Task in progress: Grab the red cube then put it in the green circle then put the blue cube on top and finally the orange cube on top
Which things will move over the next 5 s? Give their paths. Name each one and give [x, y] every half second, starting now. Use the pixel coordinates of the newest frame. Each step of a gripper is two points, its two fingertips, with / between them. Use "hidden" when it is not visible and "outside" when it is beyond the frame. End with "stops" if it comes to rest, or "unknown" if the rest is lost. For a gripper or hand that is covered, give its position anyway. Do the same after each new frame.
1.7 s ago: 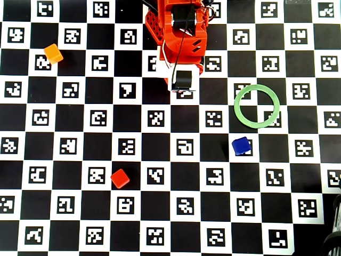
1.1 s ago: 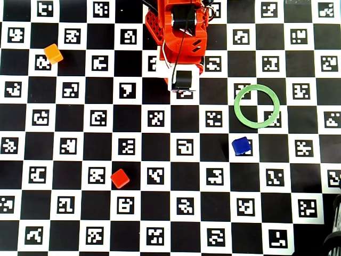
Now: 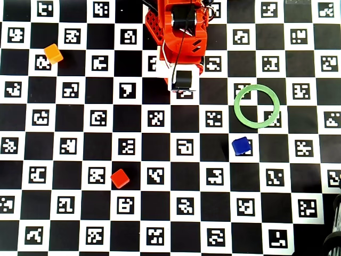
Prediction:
red robot gripper: [180, 76]/[167, 82] [180, 76]/[167, 82] [180, 76]/[167, 82] [180, 76]/[167, 82] [180, 76]/[168, 82] [180, 77]/[169, 82] [180, 78]/[170, 83] [180, 77]/[173, 77] [178, 93]/[175, 103] [159, 121]/[158, 149] [140, 148]/[141, 180]

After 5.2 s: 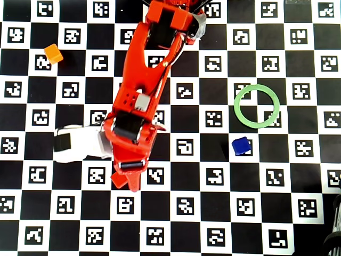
red robot gripper: [132, 159]/[134, 191] [121, 172]/[125, 203] [117, 173]/[122, 205] [116, 174]/[123, 208] [113, 173]/[124, 207] [117, 171]/[134, 203] [118, 171]/[137, 204] [118, 172]/[133, 199] [118, 172]/[126, 186] [116, 162]/[123, 175] [125, 132]/[128, 149]

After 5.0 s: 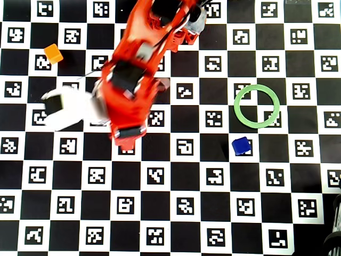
red cube: hidden [217, 97] [240, 93] [268, 94] [276, 106] [271, 108] [263, 109] [262, 106] [261, 105] stops
red robot gripper: [125, 132]/[128, 149] [194, 103]/[199, 121] [244, 88]/[249, 106] [272, 89]/[276, 106] [278, 100]/[282, 118] [273, 102]/[275, 121] [265, 103]/[267, 121] [264, 100]/[267, 118] [264, 98]/[267, 116] stops

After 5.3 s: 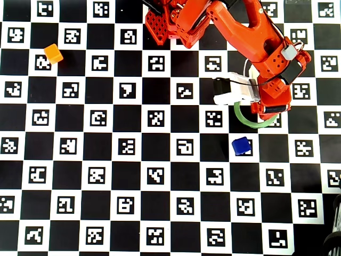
red robot gripper: [261, 99]/[264, 117] [262, 98]/[265, 117] [262, 97]/[263, 121] [262, 97]/[260, 126] [254, 105]/[252, 136] [228, 119]/[226, 154] [235, 123]/[232, 159] [249, 128]/[248, 162] [251, 134]/[251, 164] [246, 137]/[247, 166] [244, 138]/[246, 168]

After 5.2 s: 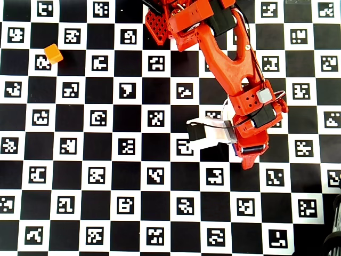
blue cube: [241, 146] [241, 146] [241, 146] [240, 144] [239, 142] [239, 138] [244, 126] [252, 114] [260, 102] [268, 90] [271, 93]
red robot gripper: [243, 139]/[246, 169] [243, 139]/[250, 170] [242, 139]/[253, 169] [241, 137]/[249, 162] [240, 135]/[246, 155] [241, 131]/[244, 147] [247, 120]/[252, 137] [255, 108]/[259, 125] [263, 96]/[267, 113] [271, 83]/[275, 102] [274, 87]/[278, 105]

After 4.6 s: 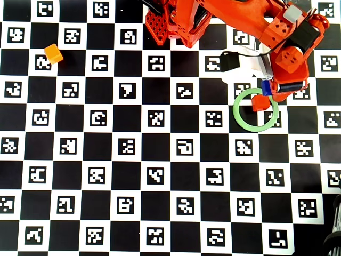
blue cube: [270, 87] [271, 94] [268, 97] [262, 101] [261, 100] [259, 100] [263, 99] stops
red robot gripper: [273, 81]/[277, 99] [273, 88]/[277, 105] [270, 91]/[274, 109] [265, 95]/[268, 112] [263, 94]/[266, 112] [262, 93]/[265, 111] [265, 93]/[269, 110] stops

